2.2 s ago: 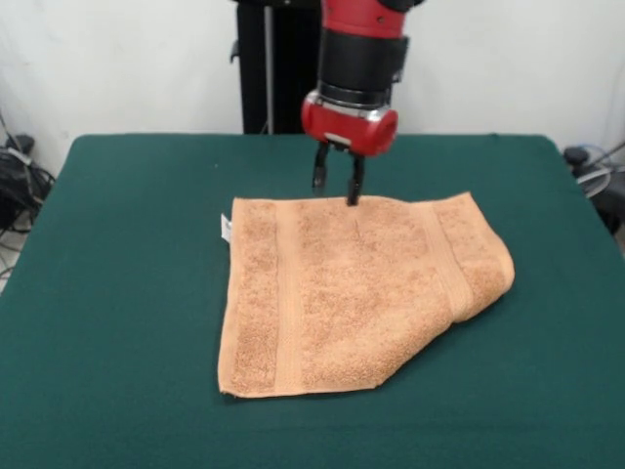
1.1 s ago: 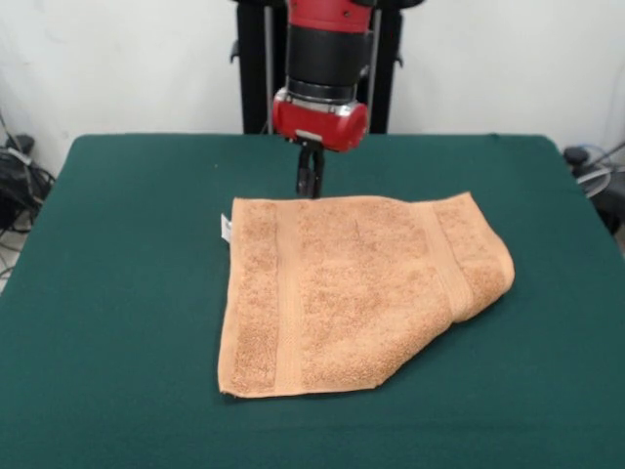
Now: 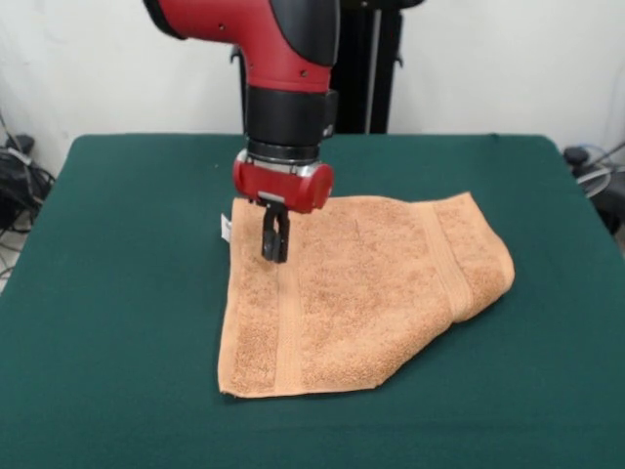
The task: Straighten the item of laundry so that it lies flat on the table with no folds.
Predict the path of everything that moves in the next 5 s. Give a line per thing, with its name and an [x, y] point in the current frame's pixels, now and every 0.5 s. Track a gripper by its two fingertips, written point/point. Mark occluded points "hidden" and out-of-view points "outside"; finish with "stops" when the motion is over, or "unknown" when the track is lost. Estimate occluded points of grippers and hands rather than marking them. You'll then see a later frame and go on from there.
peach towel: [348, 285] [348, 285] [348, 285] [347, 285] [347, 284] [346, 284] [345, 283] [343, 282] [343, 282] [340, 282] [332, 279]
gripper: [276, 258]/[276, 258] [291, 258]/[291, 258] [292, 237]/[292, 237] [270, 222]/[270, 222] [268, 223]/[268, 223] [267, 223]/[267, 223] [265, 223]/[265, 223] [261, 222]/[261, 222] [261, 222]/[261, 222] [260, 222]/[260, 222] [252, 220]/[252, 220]

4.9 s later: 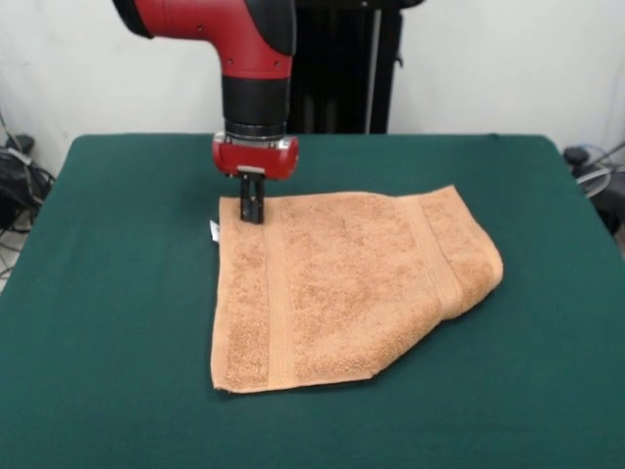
peach towel: [337, 280] [313, 272] [287, 263] [278, 259] [251, 246] [221, 232] [209, 227] [206, 226] [207, 226] [211, 227] [215, 226]
gripper: [255, 221]/[255, 221] [227, 215]/[227, 215] [202, 210]/[202, 210] [192, 207]/[192, 207] [167, 195]/[167, 195] [144, 183]/[144, 183] [136, 179]/[136, 179] [134, 178]/[107, 168] [136, 177]/[109, 168] [152, 179]/[125, 171] [184, 182]/[157, 174]

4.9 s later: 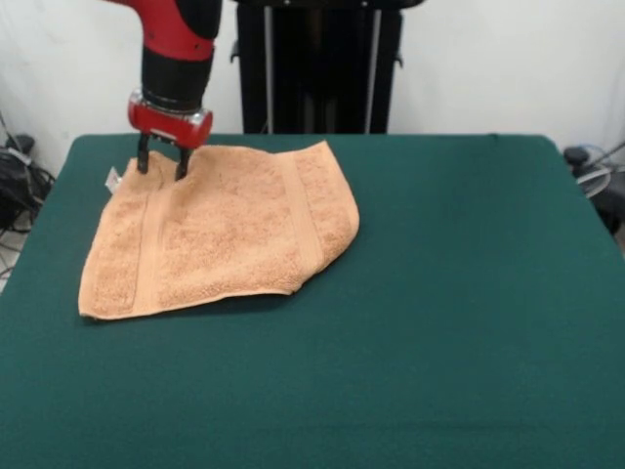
gripper: [169, 182]/[142, 173] [201, 179]/[173, 170] [212, 161]/[185, 152] [216, 157]/[189, 148] [220, 159]/[193, 150] [225, 164]/[197, 154] [238, 175]/[211, 166] [256, 186]/[229, 177] [270, 191]/[241, 181] [276, 193]/[252, 185] [275, 201]/[275, 201]

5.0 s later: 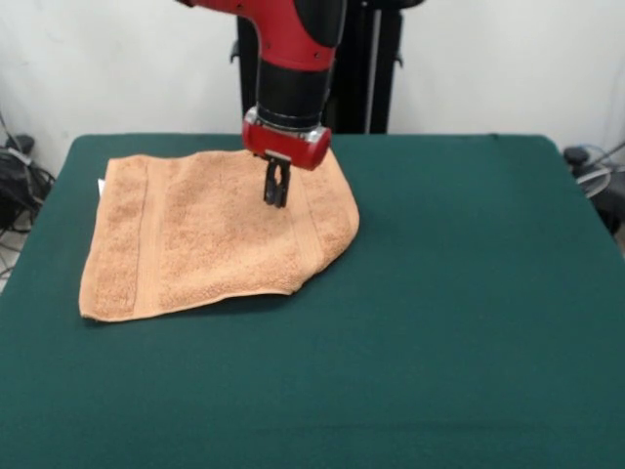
peach towel: [210, 228] [210, 228] [210, 228] [210, 228] [210, 228] [210, 228] [210, 228] [210, 228] [206, 226] [200, 223] [193, 221]
gripper: [276, 202]/[276, 202] [277, 205]/[277, 205] [286, 215]/[286, 215] [287, 215]/[287, 215] [287, 215]/[287, 215] [286, 215]/[286, 215] [286, 214]/[286, 214] [286, 214]/[286, 214] [282, 212]/[282, 212] [273, 209]/[273, 209] [264, 205]/[264, 205]

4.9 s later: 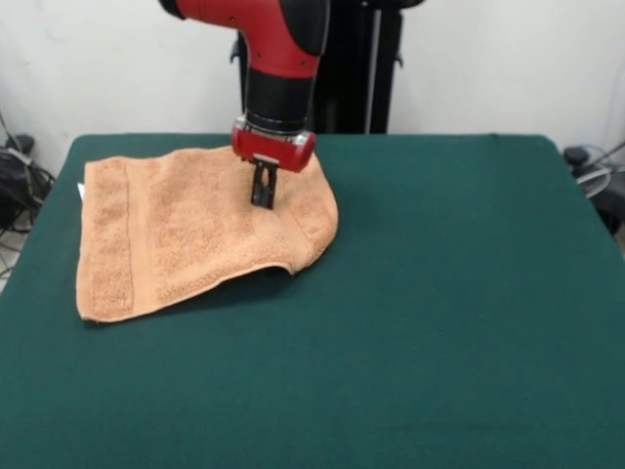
peach towel: [193, 221] [188, 218] [174, 213] [168, 211] stops
gripper: [264, 205]/[264, 205] [259, 203]/[259, 203] [241, 194]/[241, 194] [232, 189]/[232, 189] [234, 188]/[223, 185] [236, 185]/[211, 176] [253, 154]/[228, 145] [264, 132]/[238, 122] [275, 145]/[249, 135] [304, 163]/[279, 151] [339, 170]/[312, 158]

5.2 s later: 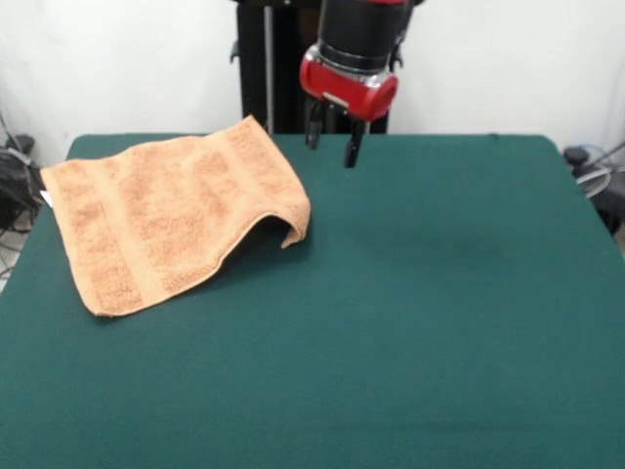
gripper: [344, 163]/[317, 150] [331, 164]/[304, 149] [309, 186]/[282, 168] [310, 202]/[284, 182] [295, 206]/[275, 183] [268, 184]/[252, 159] [261, 183]/[248, 156] [274, 206]/[262, 177] [284, 236]/[271, 205] [288, 242]/[274, 212] [307, 224]/[295, 194]

